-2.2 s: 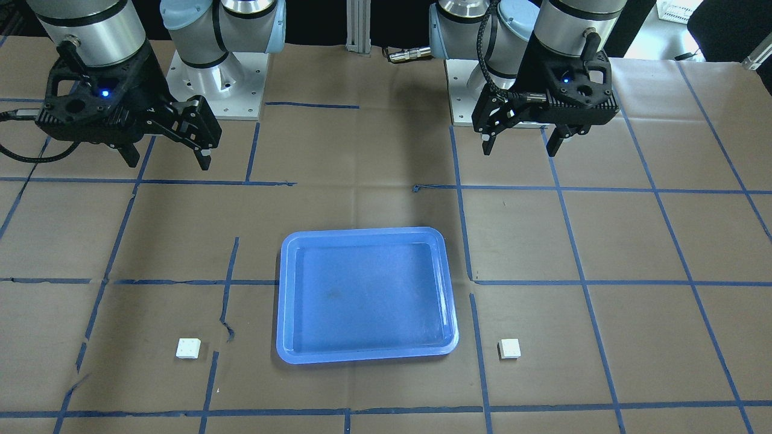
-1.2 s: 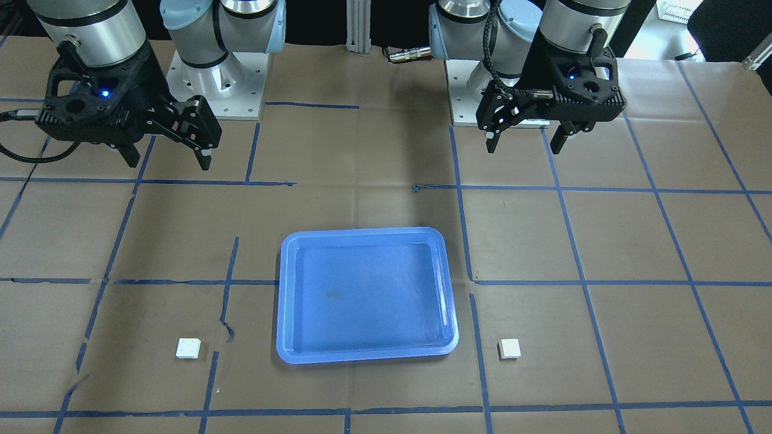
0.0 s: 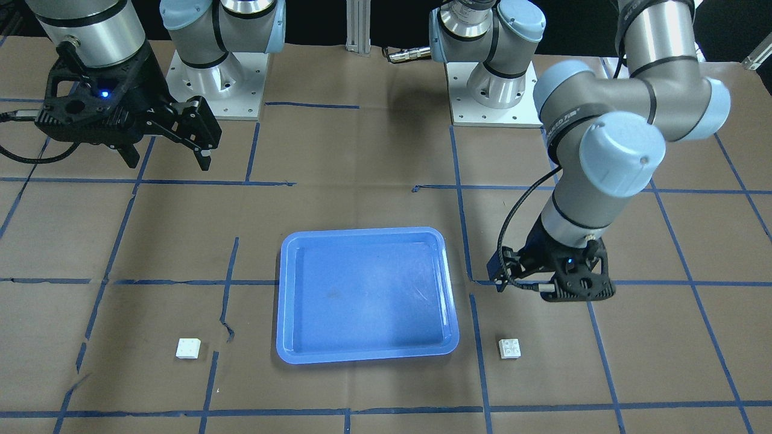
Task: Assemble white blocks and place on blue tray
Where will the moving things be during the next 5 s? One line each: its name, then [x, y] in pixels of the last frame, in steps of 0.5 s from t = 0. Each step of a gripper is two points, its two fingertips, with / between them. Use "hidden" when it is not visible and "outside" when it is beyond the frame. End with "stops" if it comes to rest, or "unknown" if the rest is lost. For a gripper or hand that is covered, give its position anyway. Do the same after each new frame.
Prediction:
white block: [509, 348] [509, 348] [509, 348] [509, 348] [484, 334] [445, 310] [405, 287] [391, 282] [379, 280] [372, 284] [372, 285]
robot's left gripper: [546, 300]/[496, 300] [529, 331]/[484, 329] [525, 339]/[481, 336] [517, 345]/[492, 343] [520, 342]/[502, 339] [471, 316]/[455, 305] [414, 294]/[408, 279] [389, 282]/[387, 267] [384, 290]/[383, 275] [376, 292]/[375, 277] [377, 295]/[373, 263]
robot's right gripper: [206, 167]/[140, 164] [205, 167]/[139, 164] [202, 161]/[133, 173] [177, 167]/[118, 205] [147, 194]/[120, 248] [143, 246]/[127, 303] [157, 291]/[143, 348] [173, 319]/[163, 372] [191, 321]/[182, 369] [195, 320]/[187, 364] [195, 331]/[191, 356]

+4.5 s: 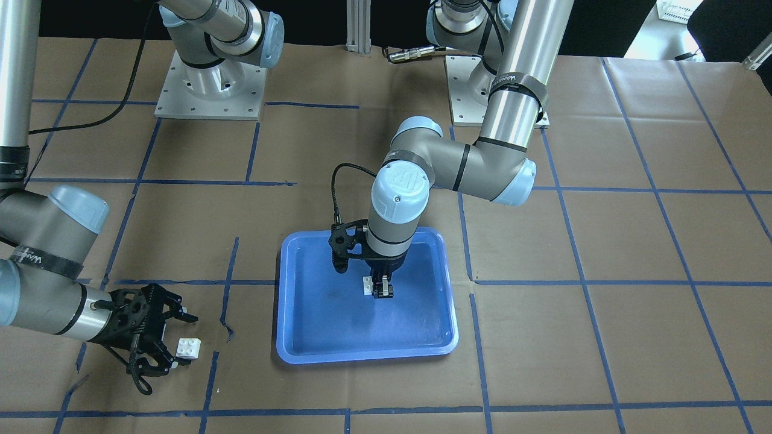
white block: [188, 348] [189, 345] [183, 344] [173, 345] [224, 324] [273, 310] [315, 301] [341, 294] [347, 291] [354, 287] [356, 286]
robot's left gripper: [376, 292]/[375, 276] [378, 293]/[374, 259] [405, 237]/[391, 194] [460, 196]/[422, 161] [511, 178]/[453, 170] [524, 167]/[465, 170] [526, 167]/[467, 170] [529, 165]/[470, 169] [533, 163]/[474, 167] [539, 162]/[480, 167] [540, 161]/[481, 166]
robot's right gripper: [196, 321]/[188, 363] [195, 332]/[191, 356] [192, 337]/[188, 356] [179, 337]/[174, 356] [217, 315]/[213, 334] [295, 299]/[292, 317] [337, 290]/[334, 306] [347, 288]/[345, 303] [354, 283]/[352, 298] [360, 280]/[358, 295] [361, 279]/[359, 294]

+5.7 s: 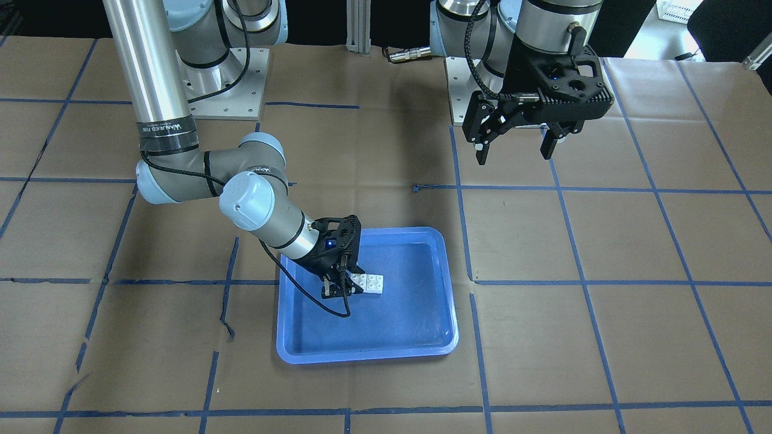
robot's right gripper: [363, 276]/[361, 291] [364, 275]/[363, 290] [365, 275]/[363, 290] [365, 276]/[363, 291] [365, 277]/[364, 292] [365, 276]/[363, 291] [365, 274]/[363, 293] [365, 273]/[363, 295] [363, 268]/[355, 306] [332, 258]/[314, 300] [282, 240]/[245, 277]

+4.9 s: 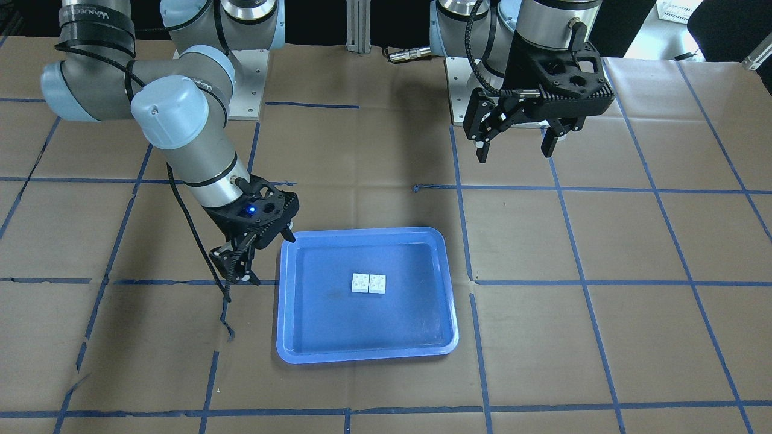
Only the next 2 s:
robot's right gripper: [293, 244]/[262, 283] [255, 224]/[204, 249] [224, 183]/[164, 192] [212, 154]/[147, 156] [211, 149]/[146, 150]

